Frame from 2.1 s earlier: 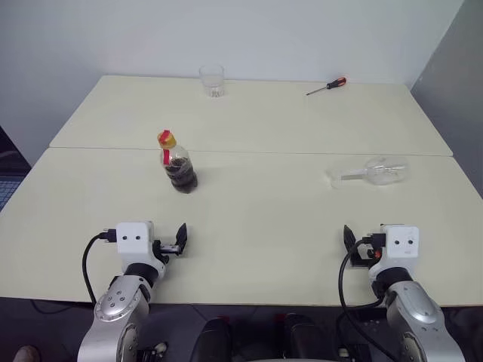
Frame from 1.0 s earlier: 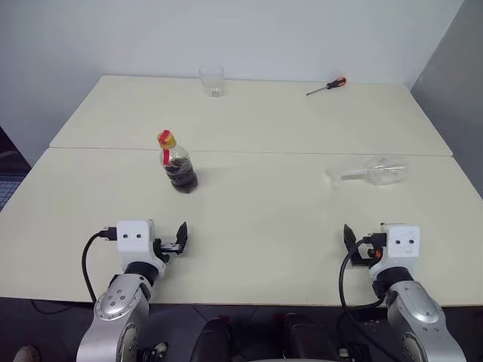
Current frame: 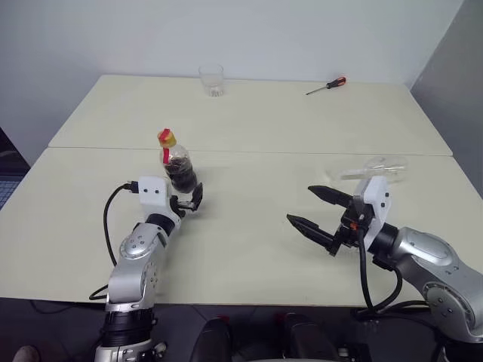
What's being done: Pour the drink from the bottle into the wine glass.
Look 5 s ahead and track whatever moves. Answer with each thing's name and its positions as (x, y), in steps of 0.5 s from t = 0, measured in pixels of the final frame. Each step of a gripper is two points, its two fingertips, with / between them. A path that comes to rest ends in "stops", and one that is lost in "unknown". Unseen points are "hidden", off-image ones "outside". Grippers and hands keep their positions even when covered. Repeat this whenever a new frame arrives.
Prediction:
plastic bottle of dark drink: (178, 164) (183, 161) (177, 164) (177, 162) (179, 162) (197, 157) (232, 153) (243, 159) (245, 160) (248, 169) (250, 178)
yellow bottle cap with red tape: (166, 137) (176, 134) (165, 137) (166, 136) (168, 136) (188, 128) (228, 119) (242, 126) (244, 127) (244, 134) (243, 140)
left gripper: (166, 183)/(202, 182) (167, 168)/(202, 167) (163, 163)/(198, 161) (166, 160)/(201, 158) (170, 159)/(198, 158) (195, 154)/(216, 157) (239, 151)/(254, 162) (253, 158)/(265, 172) (254, 159)/(267, 173) (261, 168)/(272, 183) (267, 177)/(279, 193)
right gripper: (286, 215)/(307, 188) (286, 208)/(309, 183) (285, 203)/(309, 179) (285, 198)/(309, 175) (285, 196)/(309, 173) (265, 176)/(289, 152) (230, 141)/(253, 117) (219, 130)/(239, 113) (221, 125)/(233, 116) (225, 130)/(229, 121) (222, 137)/(223, 125)

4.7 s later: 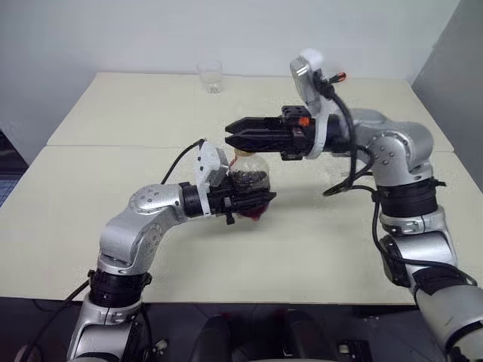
plastic bottle of dark drink: (250, 179) (250, 177) (250, 173) (246, 167) (244, 164) (244, 162) (245, 162) (252, 177) (256, 189) (249, 180) (240, 166)
yellow bottle cap with red tape: (244, 142) (242, 139) (243, 133) (240, 128) (238, 129) (239, 128) (240, 128) (244, 142) (247, 150) (239, 141) (230, 131)
left gripper: (266, 179)/(277, 195) (267, 176)/(280, 191) (266, 172)/(279, 187) (259, 166)/(272, 180) (255, 164)/(269, 177) (255, 162)/(269, 175) (256, 162)/(270, 175) (268, 177)/(282, 192) (275, 188)/(287, 204) (264, 178)/(278, 193) (250, 163)/(265, 175)
right gripper: (224, 140)/(225, 128) (221, 136)/(222, 123) (225, 136)/(230, 114) (223, 133)/(240, 109) (213, 124)/(237, 104) (210, 119)/(229, 105) (213, 118)/(224, 109) (216, 137)/(217, 124) (218, 172)/(206, 140) (222, 150)/(222, 117) (220, 121)/(241, 95)

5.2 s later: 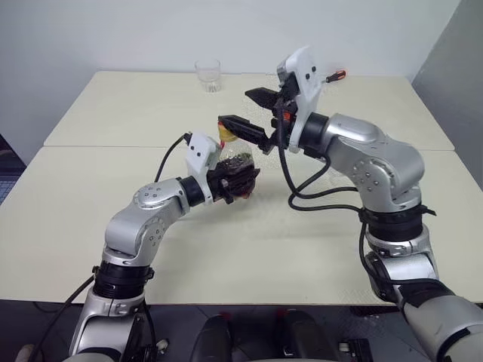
yellow bottle cap with red tape: (228, 128) (230, 125) (232, 123) (238, 127) (241, 128) (237, 125) (239, 122) stops
right gripper: (217, 117)/(244, 93) (208, 118)/(235, 93) (203, 119)/(231, 95) (222, 128)/(248, 102) (243, 136)/(267, 110) (258, 139)/(282, 117) (227, 120)/(253, 100) (225, 122)/(250, 100) (236, 124)/(262, 103) (251, 132)/(275, 112) (251, 137)/(273, 119)

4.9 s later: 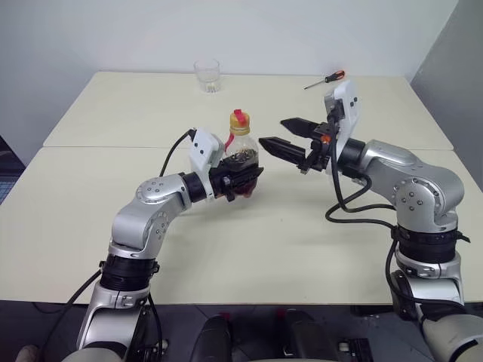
plastic bottle of dark drink: (241, 158) (242, 158) (242, 158) (242, 158) (243, 158) (250, 167) (251, 181) (250, 181) (245, 168) (243, 167) (237, 167)
yellow bottle cap with red tape: (239, 118) (240, 118) (240, 121) (239, 122) (239, 120) (241, 133) (234, 147) (236, 157) hidden hidden hidden
left gripper: (248, 156)/(264, 168) (249, 156)/(265, 168) (249, 157)/(265, 169) (250, 157)/(266, 169) (250, 158)/(266, 170) (261, 166)/(275, 179) (266, 177)/(278, 192) (264, 176)/(278, 191) (258, 165)/(273, 178) (254, 164)/(269, 176) (247, 163)/(264, 175)
right gripper: (258, 140)/(280, 121) (224, 128)/(245, 111) (221, 120)/(235, 109) (223, 115)/(232, 108) (223, 113)/(232, 105) (226, 133)/(230, 119) (219, 154)/(218, 133) (225, 162)/(225, 132) (244, 153)/(255, 124) (254, 149)/(271, 124) (259, 150)/(277, 126)

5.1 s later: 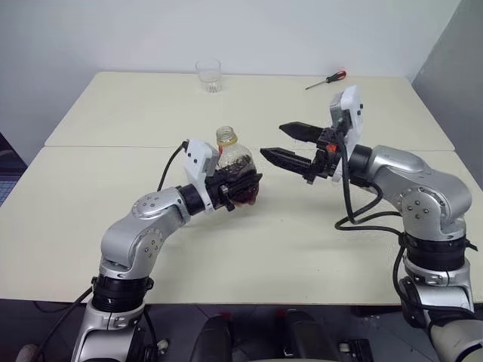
plastic bottle of dark drink: (236, 167) (211, 156) (152, 144) (150, 150) (150, 154) stops
left gripper: (246, 163)/(263, 174) (214, 151)/(232, 158) (149, 140)/(171, 140) (141, 147)/(168, 148) (135, 154)/(168, 155) (149, 166)/(183, 171) (195, 176)/(221, 192) (240, 185)/(258, 212) (264, 192)/(277, 225) stops
right gripper: (260, 150)/(278, 127) (258, 176)/(275, 148) (251, 188)/(269, 158) (248, 185)/(267, 156) (248, 182)/(268, 155) (263, 181)/(282, 159) (297, 178)/(311, 170) (331, 175)/(341, 180) (351, 164)/(356, 180) (356, 155)/(360, 174) (353, 156)/(357, 168)

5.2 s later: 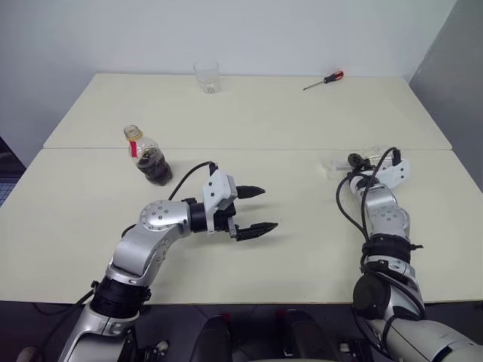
clear wine glass: (365, 162) (340, 141) (276, 121) (258, 137) (256, 150) (256, 165) (239, 182) (227, 194) stops
left gripper: (266, 191)/(278, 224) (250, 191)/(267, 218) (212, 191)/(238, 206) (195, 197)/(224, 208) (188, 194)/(220, 204) (193, 187)/(225, 197) (195, 185)/(226, 195) (197, 186)/(228, 195) (191, 195)/(223, 203) (175, 217)/(208, 221) (159, 238)/(194, 238)
right gripper: (352, 156)/(356, 165) (325, 145)/(334, 145) (269, 136)/(278, 135) (254, 149)/(263, 149) (246, 166)/(263, 161) (244, 182)/(272, 170) (251, 180)/(276, 173) (259, 175)/(280, 176) (258, 178)/(266, 173) (250, 181)/(254, 169) (241, 183)/(241, 164)

